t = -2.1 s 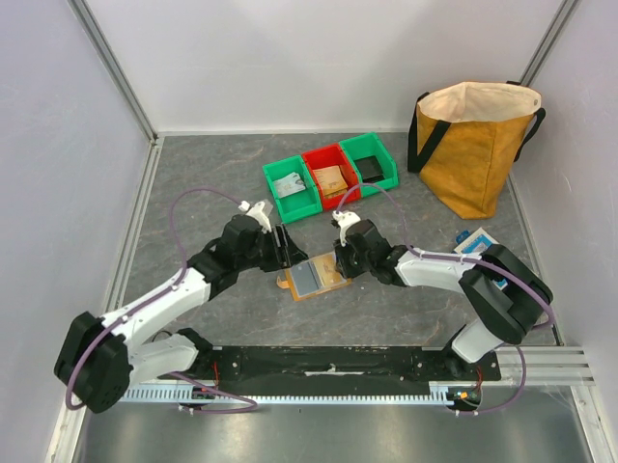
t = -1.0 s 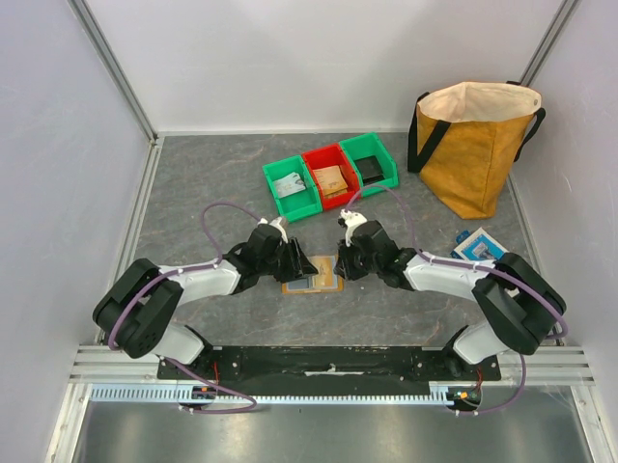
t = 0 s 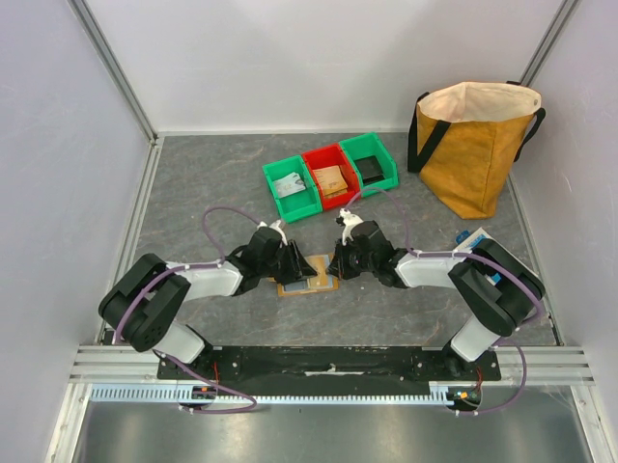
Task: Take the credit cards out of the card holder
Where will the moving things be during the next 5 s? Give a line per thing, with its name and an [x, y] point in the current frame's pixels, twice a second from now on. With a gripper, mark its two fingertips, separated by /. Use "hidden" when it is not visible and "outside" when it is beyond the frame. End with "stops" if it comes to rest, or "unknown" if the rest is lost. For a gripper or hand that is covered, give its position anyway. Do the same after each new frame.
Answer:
robot's left gripper: [309, 277]/[316, 274] [309, 278]/[310, 278] [309, 280]/[309, 280] [307, 282]/[307, 282] stops

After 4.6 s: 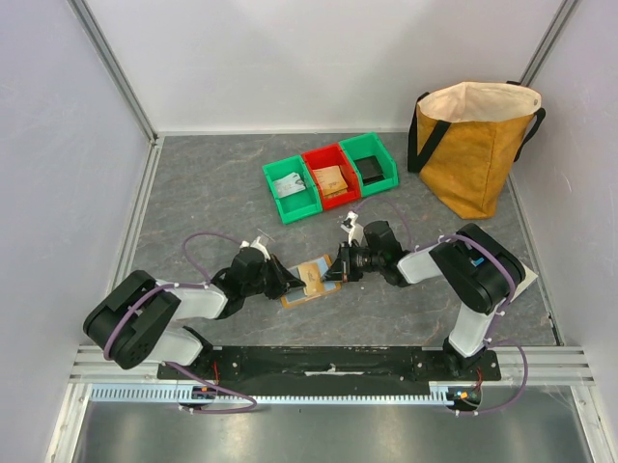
gold credit card: [311, 279] [310, 279] [309, 280] [309, 280] [307, 280] [298, 279] [296, 270] [314, 259] [324, 233] [335, 206] [342, 178]
robot's left gripper: [304, 284]/[304, 284] [303, 285]/[303, 285] [300, 287]/[300, 286] [301, 283]/[305, 281] [301, 282]/[301, 282] [291, 282]/[291, 282] [290, 272]/[290, 272] [305, 263]/[305, 263] [306, 272]/[306, 272] [281, 244]/[296, 255] [237, 225]/[261, 230]
robot's right gripper: [323, 280]/[323, 280] [323, 280]/[323, 280] [324, 279]/[324, 279] [324, 279]/[324, 279] [324, 279]/[324, 279] [325, 279]/[325, 279] [326, 257]/[336, 249] [325, 267]/[329, 254] [324, 262]/[324, 261] [329, 237]/[329, 237] [354, 167]/[354, 167]

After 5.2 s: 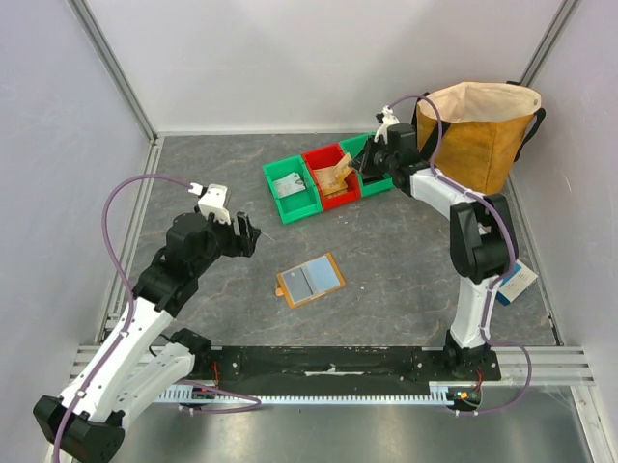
gold credit card: [343, 168] [333, 180] stops
robot's left gripper: [234, 224]/[258, 229] [234, 225]/[258, 229] [251, 239]/[272, 242] [272, 285]/[292, 288] [273, 295]/[282, 295] [277, 298]/[277, 298] [277, 296]/[278, 296] [270, 290]/[285, 288] [280, 279]/[280, 279] [281, 280]/[281, 280] [278, 285]/[278, 285]
robot's right gripper: [351, 164]/[351, 164] [330, 177]/[333, 178] [340, 170]/[360, 170] [316, 249]/[336, 237] [301, 292]/[319, 274] [291, 299]/[308, 280] [297, 294]/[306, 285] [301, 288]/[301, 288] [299, 287]/[308, 278] [301, 284]/[313, 272] [325, 267]/[338, 258]

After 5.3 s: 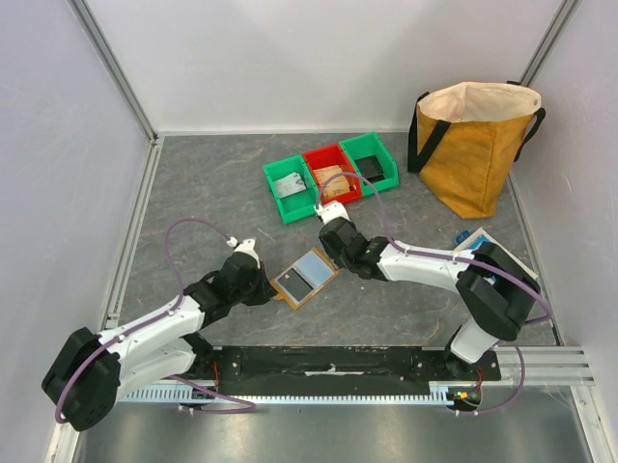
black credit card: [295, 285] [292, 287] [292, 287] [293, 287] [293, 286] [294, 285] [298, 282] [299, 282] [312, 273] [325, 262] [328, 263]
robot's left gripper: [274, 292]/[274, 292] [261, 280]/[273, 278] [290, 272]/[293, 271] [284, 294]/[284, 294] [284, 294]/[284, 294] [285, 294]/[285, 294] [285, 294]/[285, 294] [285, 294]/[285, 294] [285, 293]/[285, 293] [274, 278]/[291, 278] [297, 234]/[312, 250]
robot's right gripper: [336, 254]/[350, 247] [295, 268]/[305, 261] [295, 277]/[302, 274] [298, 282]/[303, 280] [301, 282]/[303, 281] [303, 281]/[303, 281] [309, 278]/[309, 278] [305, 280]/[306, 280] [319, 268]/[319, 268] [334, 256]/[334, 256] [335, 257]/[335, 257]

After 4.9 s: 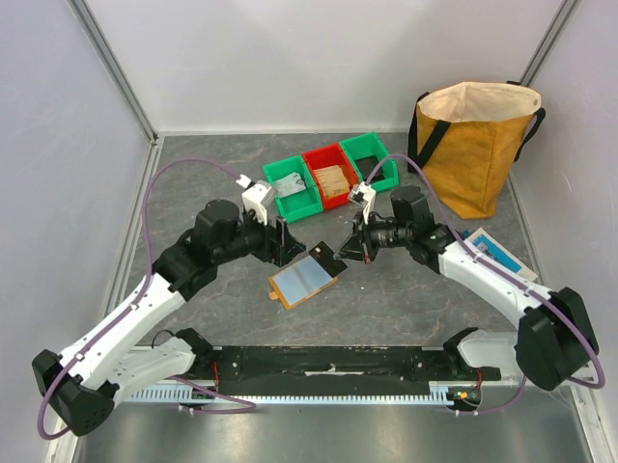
black credit card: [327, 259] [330, 270] [325, 275] [320, 280] [316, 256] [312, 231] [311, 227] [311, 226] [309, 226] [310, 226] [339, 193]
robot's left gripper: [285, 236]/[305, 247] [319, 250]/[323, 267] [325, 266]/[325, 269] [319, 268]/[319, 268] [299, 240]/[299, 240] [295, 227]/[295, 227] [295, 225]/[295, 225] [293, 224]/[293, 224] [291, 226]/[291, 226] [292, 226]/[292, 226] [280, 232]/[286, 228]
robot's right gripper: [335, 255]/[335, 255] [334, 267]/[334, 267] [333, 272]/[333, 272] [331, 268]/[332, 262] [336, 248]/[346, 235] [334, 243]/[338, 236] [319, 242]/[323, 239] [317, 236]/[320, 232] [317, 237]/[319, 232] [313, 228]/[314, 228] [342, 199]/[342, 199]

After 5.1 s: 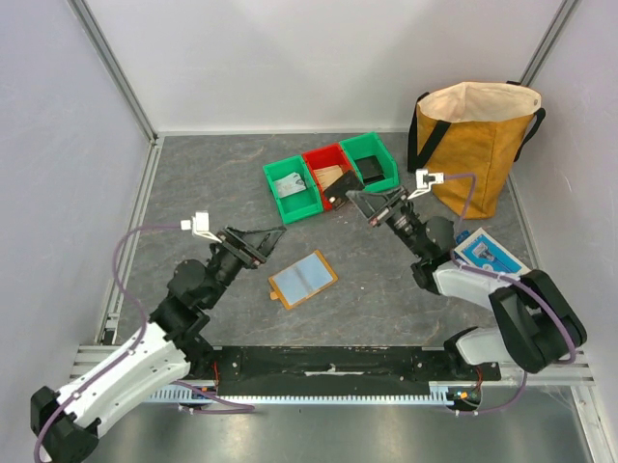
black credit card: [343, 189] [359, 160] [368, 150] [369, 163] [370, 169] stops
robot's left gripper: [275, 231]/[284, 227] [236, 232]/[264, 231] [227, 245]/[254, 246] [229, 246]/[255, 247] [238, 250]/[262, 252] [248, 273]/[270, 271] [257, 293]/[275, 289] [267, 295]/[267, 295] stops
robot's right gripper: [348, 192]/[348, 192] [368, 149]/[368, 149] [371, 154]/[371, 154] [371, 162]/[380, 166] [370, 163]/[390, 165] [313, 256]/[333, 241] [289, 298]/[306, 277] [291, 298]/[301, 284] [317, 269]/[320, 267] [313, 268]/[326, 257] [293, 290]/[306, 274]

